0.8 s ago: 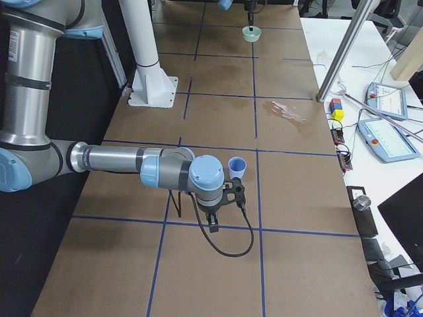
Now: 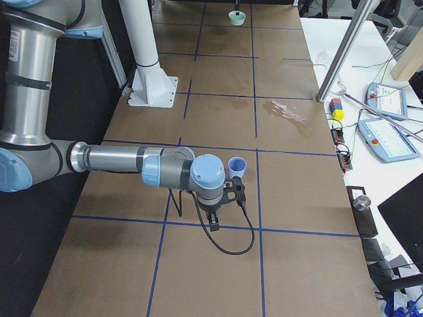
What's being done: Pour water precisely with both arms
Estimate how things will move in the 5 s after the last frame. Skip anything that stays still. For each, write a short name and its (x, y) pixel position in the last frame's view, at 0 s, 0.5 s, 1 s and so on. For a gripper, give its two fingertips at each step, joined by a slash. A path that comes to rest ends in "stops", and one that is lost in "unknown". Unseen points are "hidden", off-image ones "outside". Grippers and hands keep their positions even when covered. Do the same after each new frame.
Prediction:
light green bowl: (237, 18) (237, 20) (237, 24) (235, 30) (233, 36) stops
robot's left gripper: (237, 19)/(237, 19) (237, 22)/(237, 22) (236, 28)/(236, 28) (234, 34)/(234, 34) (233, 36)/(233, 37) (233, 37)/(233, 37) (235, 32)/(234, 35) (240, 17)/(237, 21) outside/(236, 2) outside outside/(229, 1)

